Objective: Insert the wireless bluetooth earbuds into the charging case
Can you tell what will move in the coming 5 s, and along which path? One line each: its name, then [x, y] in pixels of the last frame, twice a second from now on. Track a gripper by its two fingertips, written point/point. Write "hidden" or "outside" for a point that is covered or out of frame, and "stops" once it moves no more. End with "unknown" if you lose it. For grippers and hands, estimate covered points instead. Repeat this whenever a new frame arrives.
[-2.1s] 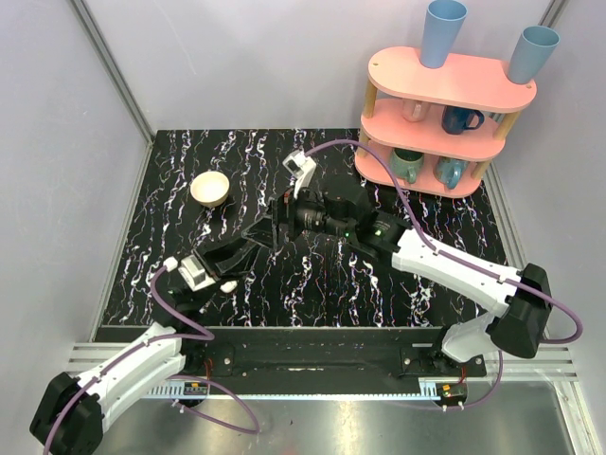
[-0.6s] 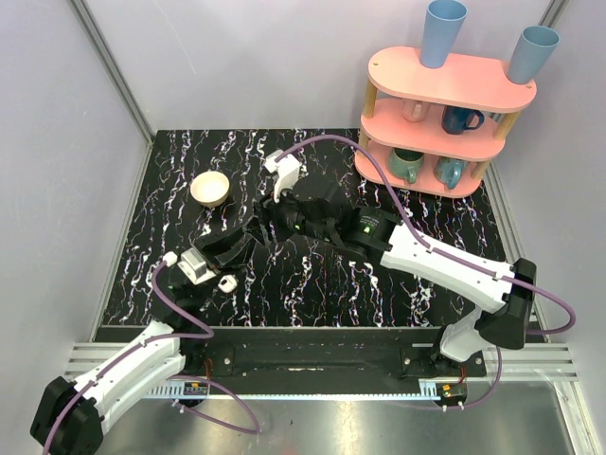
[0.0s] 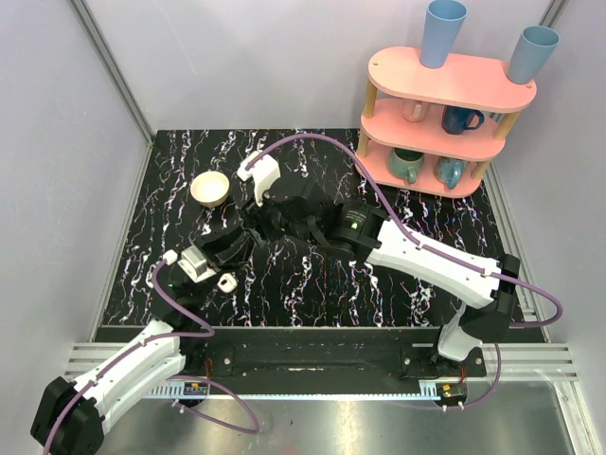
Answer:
cream charging case: hidden hidden [255, 224] [254, 224] [255, 225] [257, 227] [258, 229] [258, 232] [253, 229] [241, 228] [223, 229]
left gripper: [246, 224]/[256, 231] [246, 225]/[255, 232] [247, 227]/[258, 232] [248, 228]/[260, 232] [250, 229]/[261, 234] [251, 230]/[261, 236] [253, 233]/[263, 239] [255, 237]/[266, 244] [249, 235]/[260, 241] [236, 235]/[248, 239] [218, 236]/[231, 242]
right gripper: [241, 220]/[259, 245] [235, 225]/[257, 251] [256, 212]/[276, 238] [267, 215]/[290, 237] [264, 222]/[287, 241] [262, 227]/[285, 246] [260, 226]/[284, 244] [256, 223]/[282, 241] [258, 213]/[283, 232] [271, 193]/[287, 214] [282, 195]/[282, 213]

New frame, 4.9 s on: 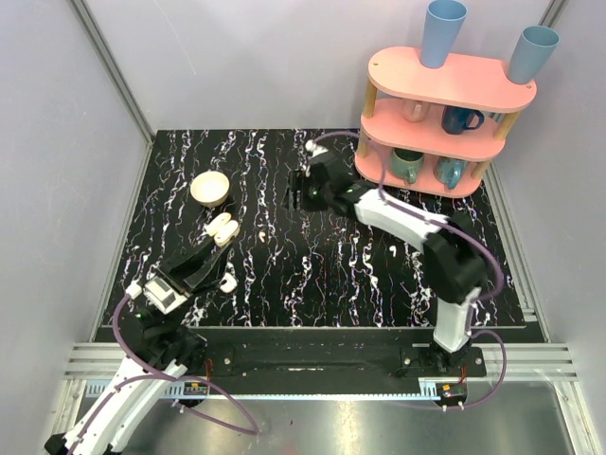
cream charging case: [223, 228] [224, 229] [224, 229] [224, 229] [224, 229] [224, 229] [223, 229] [223, 229] [222, 228] [225, 223] [235, 216]
left gripper: [218, 236]/[231, 242] [219, 237]/[233, 242] [219, 237]/[233, 242] [219, 237]/[233, 242] [218, 237]/[233, 242] [218, 237]/[232, 242] [218, 237]/[232, 242] [218, 237]/[232, 242] [216, 236]/[231, 241] [219, 231]/[234, 235] [228, 224]/[244, 228]
right gripper: [288, 190]/[288, 208] [262, 213]/[263, 230] [258, 220]/[262, 236] [256, 227]/[264, 238] [257, 230]/[264, 238] [258, 231]/[263, 237] [259, 232]/[263, 237] [259, 232]/[263, 237] [273, 215]/[277, 221] [289, 190]/[292, 196] [274, 183]/[275, 188]

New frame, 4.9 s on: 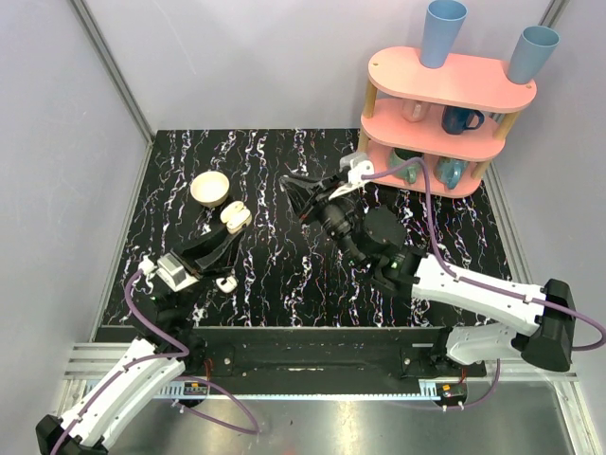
cream charging case: [236, 216] [232, 215] [230, 216] [228, 217] [226, 217] [225, 217] [223, 217] [225, 216] [237, 223] [257, 235] [264, 239]
cream earbud: hidden [246, 202] [238, 206] [230, 212] [227, 215] [224, 217] [221, 219] [224, 219] [239, 225] [257, 236] hidden
left gripper: [229, 225]/[244, 228] [226, 224]/[242, 228] [224, 225]/[239, 230] [222, 227]/[237, 231] [220, 228]/[235, 233] [218, 228]/[233, 233] [216, 228]/[231, 234] [217, 228]/[231, 234] [229, 232]/[242, 237] [251, 240]/[262, 248] [256, 243]/[267, 252]
right gripper: [281, 179]/[283, 184] [256, 195]/[254, 200] [239, 204]/[235, 211] [232, 208]/[226, 217] [229, 212]/[222, 221] [227, 214]/[220, 223] [225, 217]/[217, 225] [226, 208]/[213, 225] [235, 188]/[230, 215] [252, 181]/[271, 208] [259, 200]/[277, 220]

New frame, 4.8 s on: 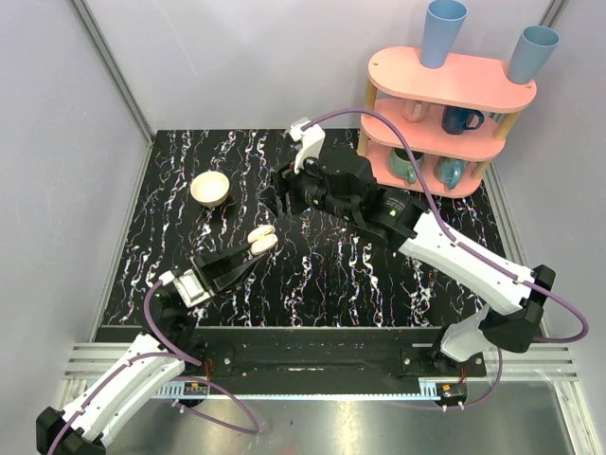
cream charging case: [262, 239] [266, 240] [269, 234] [283, 230] [296, 232] [302, 234] [304, 233] [301, 236] [300, 238] [300, 238] hidden
left gripper: [255, 244]/[266, 252] [258, 242]/[269, 251] [261, 235]/[271, 243] [277, 231]/[284, 238] [292, 232]/[297, 238] [300, 232]/[303, 238] [303, 230]/[305, 236] [300, 232]/[302, 240] [299, 234]/[296, 243] [278, 223]/[273, 237] [235, 210]/[239, 230]
right gripper: [259, 196]/[277, 217] [258, 209]/[275, 226] [269, 204]/[283, 224] [310, 194]/[316, 214] [337, 197]/[340, 215] [344, 205]/[346, 223] [348, 210]/[349, 228] [345, 212]/[348, 230] [343, 215]/[347, 233] [334, 219]/[342, 236] [297, 237]/[308, 253]

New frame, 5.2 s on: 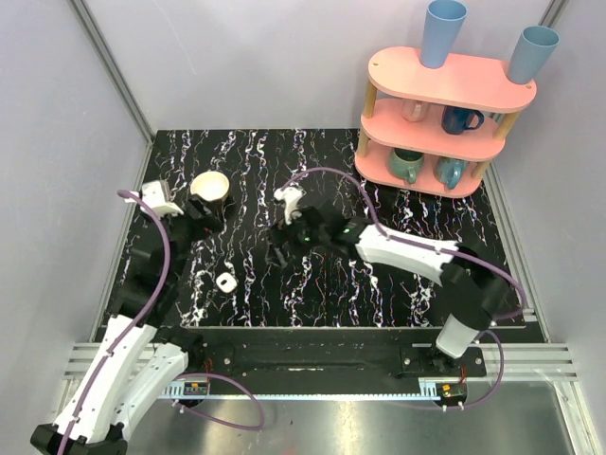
white charging case: [226, 282] [226, 282] [226, 282] [226, 282] hidden hidden hidden hidden [272, 246] [280, 243] [289, 243]
left gripper: [207, 204]/[221, 227] [180, 209]/[196, 233] [174, 212]/[192, 235] [174, 213]/[192, 237] [172, 213]/[191, 237] [171, 213]/[190, 237] [169, 213]/[189, 237] [164, 217]/[186, 240] [212, 208]/[210, 245] [241, 208]/[260, 236] [262, 227]/[270, 264]
right gripper: [268, 252]/[281, 267] [225, 270]/[244, 298] [217, 273]/[235, 295] [216, 273]/[233, 294] [217, 279]/[231, 294] [218, 279]/[232, 293] [218, 278]/[233, 292] [234, 270]/[247, 283] [266, 248]/[266, 260] [286, 238]/[280, 251] [297, 235]/[288, 250]

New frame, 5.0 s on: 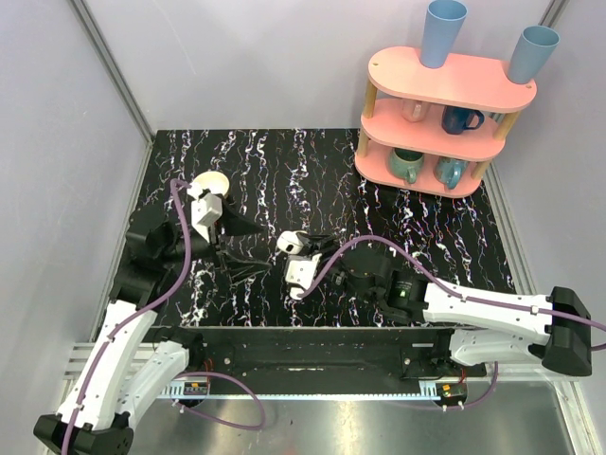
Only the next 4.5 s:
white charging case: [290, 243] [287, 239] [282, 240] [282, 241] [281, 242] [282, 242] [282, 242] [280, 238] [272, 233] [261, 231]
left gripper: [263, 228]/[271, 266] [268, 230]/[275, 263] [276, 232]/[278, 254] [279, 235]/[281, 251] [280, 236]/[282, 249] [281, 238]/[283, 249] [281, 238]/[283, 249] [278, 234]/[282, 246] [269, 230]/[275, 243] [257, 229]/[265, 241]
right gripper: [297, 235]/[289, 250] [294, 230]/[288, 248] [291, 231]/[285, 250] [290, 232]/[284, 251] [290, 233]/[284, 252] [290, 233]/[284, 253] [290, 233]/[284, 253] [296, 223]/[284, 252] [295, 219]/[289, 252] [283, 228]/[297, 255]

